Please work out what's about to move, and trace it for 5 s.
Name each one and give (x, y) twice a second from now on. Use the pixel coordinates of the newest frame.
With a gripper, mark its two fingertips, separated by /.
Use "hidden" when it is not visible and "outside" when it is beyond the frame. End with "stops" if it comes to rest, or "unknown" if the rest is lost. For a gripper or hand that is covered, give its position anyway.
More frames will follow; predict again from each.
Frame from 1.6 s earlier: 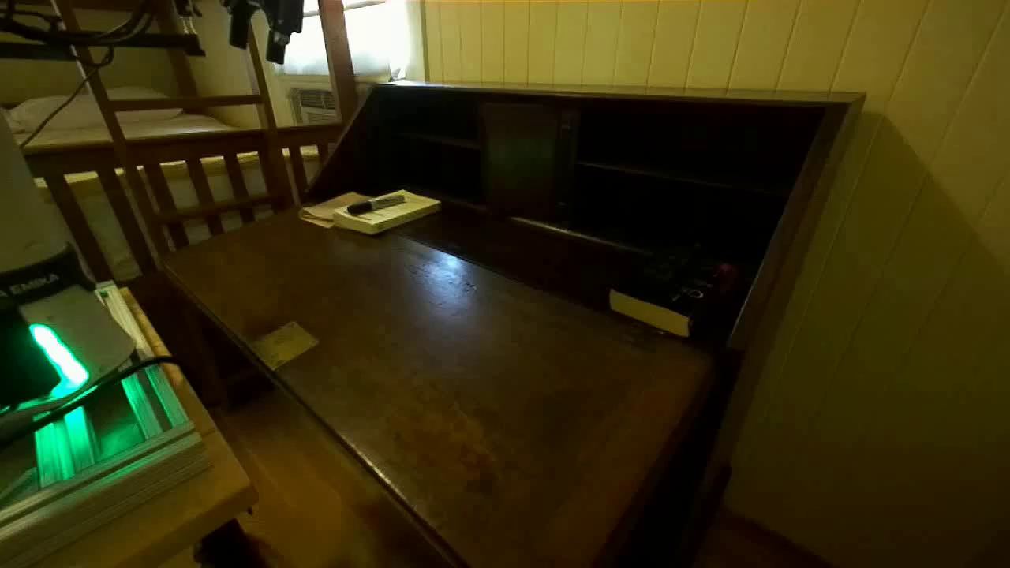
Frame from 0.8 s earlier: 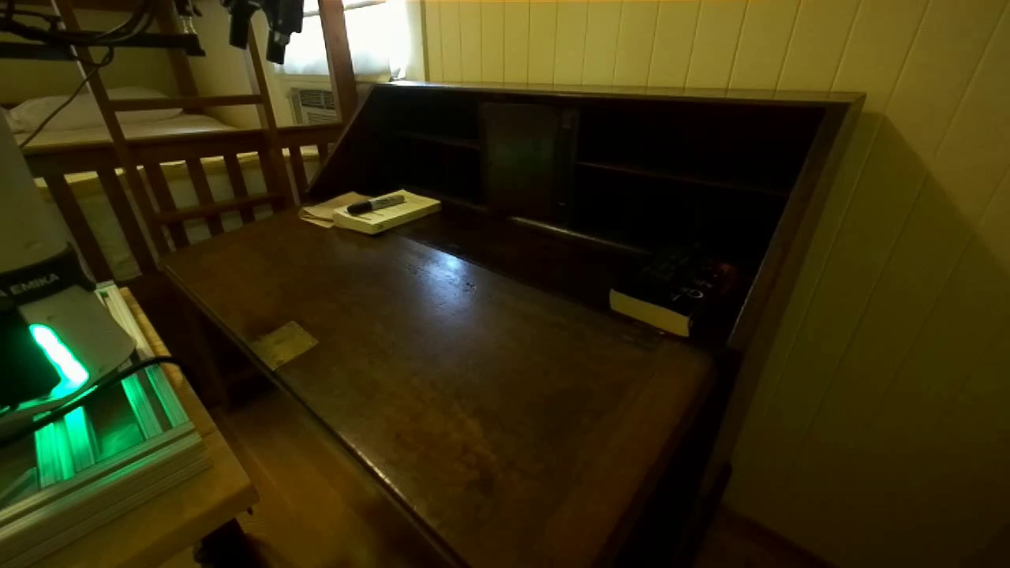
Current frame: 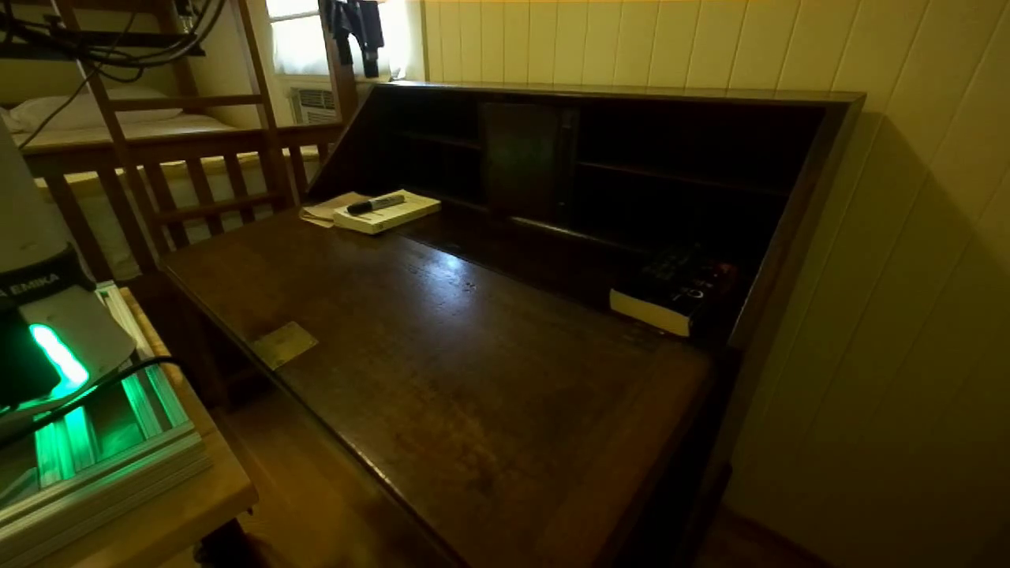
gripper: (374, 77)/(351, 66) (412, 104)/(393, 98) (412, 105)/(394, 99) (415, 111)/(397, 105) (441, 124)/(426, 119) (468, 130)/(456, 127) (475, 134)/(466, 132) (481, 134)/(473, 132) (485, 134)/(479, 131) (490, 130)/(486, 125) (492, 129)/(488, 124)

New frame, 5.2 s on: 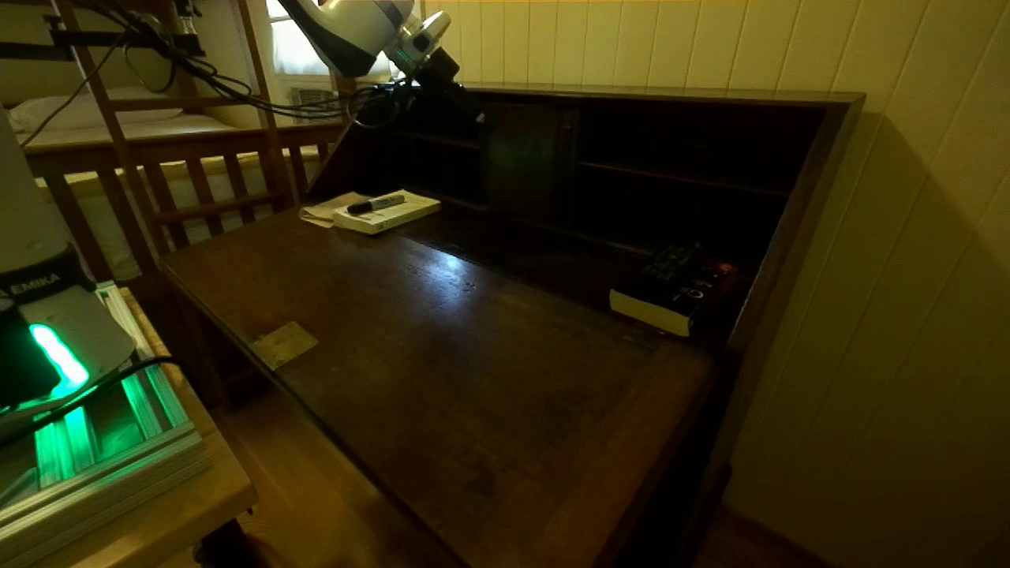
small dark wooden cabinet door: (522, 161) (522, 161) (522, 161) (520, 163) (518, 165) (518, 167) (521, 169) (531, 174) (541, 176) stops
gripper: (493, 129)/(489, 125) (493, 129)/(492, 127) (493, 125)/(492, 127) (503, 115)/(501, 121) (504, 107)/(500, 115) (502, 115)/(496, 123) (515, 113)/(508, 123) (525, 105)/(518, 119) (535, 106)/(529, 122) (538, 86)/(532, 102) (525, 62)/(519, 75)

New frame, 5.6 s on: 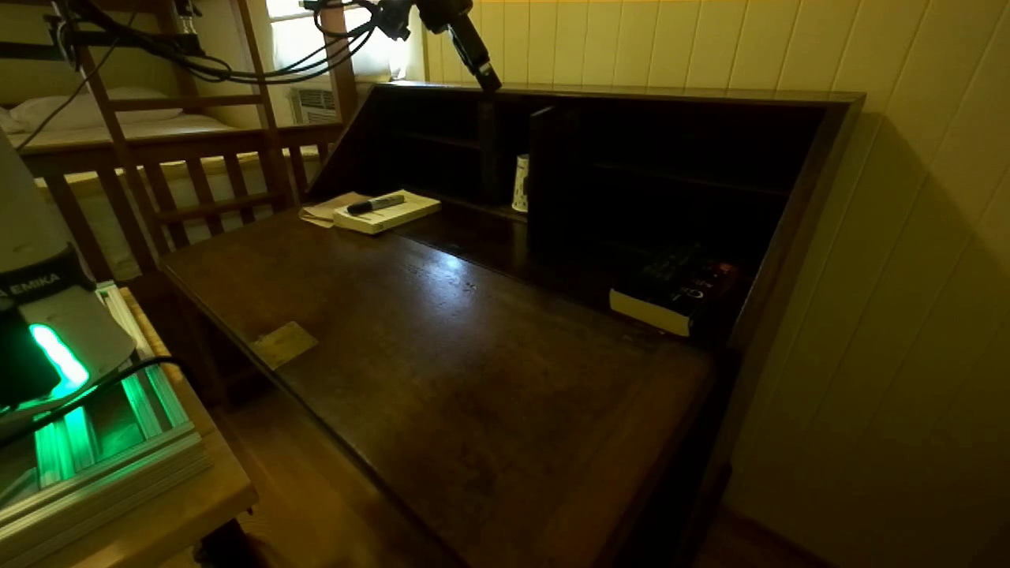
gripper: (497, 89)/(494, 92) (501, 115)/(494, 109) (503, 140)/(492, 131) (505, 141)/(494, 132) (524, 133)/(511, 129) (520, 142)/(509, 133) (525, 151)/(514, 140) (530, 152)/(518, 139) (529, 157)/(518, 142) (525, 163)/(514, 148) (525, 174)/(514, 158)

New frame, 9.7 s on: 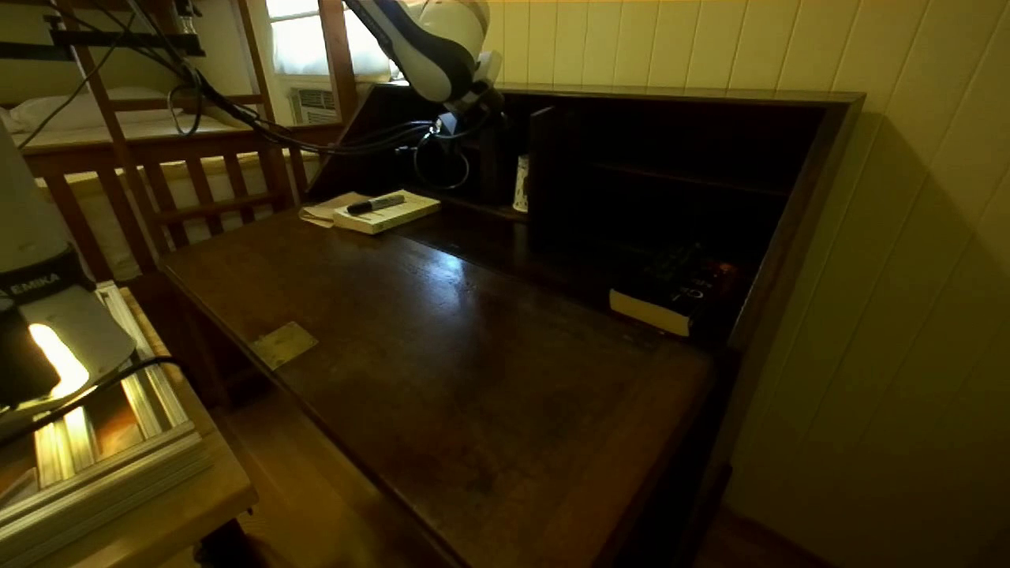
white patterned paper cup: (529, 185) (529, 185) (529, 185) (527, 185) (519, 186) (508, 195) (499, 199) stops
gripper: (539, 158)/(523, 145) (539, 165)/(524, 152) (540, 172)/(524, 158) (539, 173)/(522, 161) (528, 189)/(510, 179) (503, 215)/(485, 207) (477, 214)/(459, 209) (489, 165)/(471, 165) (495, 163)/(477, 160) (490, 185)/(473, 178) (492, 192)/(474, 184)

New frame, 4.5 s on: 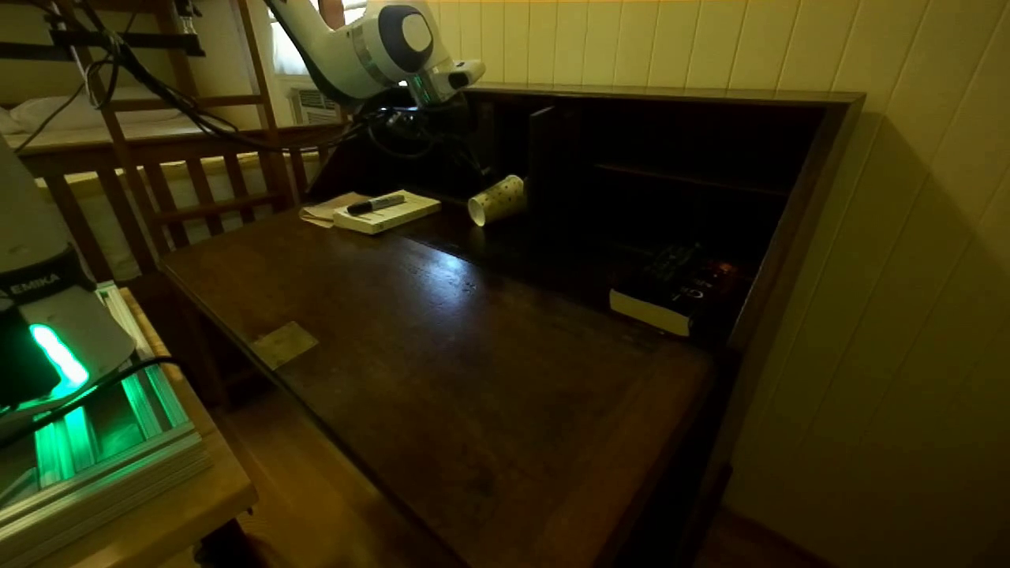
white patterned paper cup: (497, 200) (497, 200) (497, 200) (497, 200) (497, 200) (493, 199) (486, 200) (472, 203) (458, 204) stops
gripper: (490, 184)/(473, 177) (492, 191)/(474, 184) (490, 200)/(472, 192) (487, 208)/(473, 201) (483, 210)/(469, 204) (478, 209)/(465, 204) (469, 209)/(456, 205) (455, 209)/(443, 207) (442, 205)/(429, 204) (435, 193)/(415, 192) (442, 181)/(425, 179)

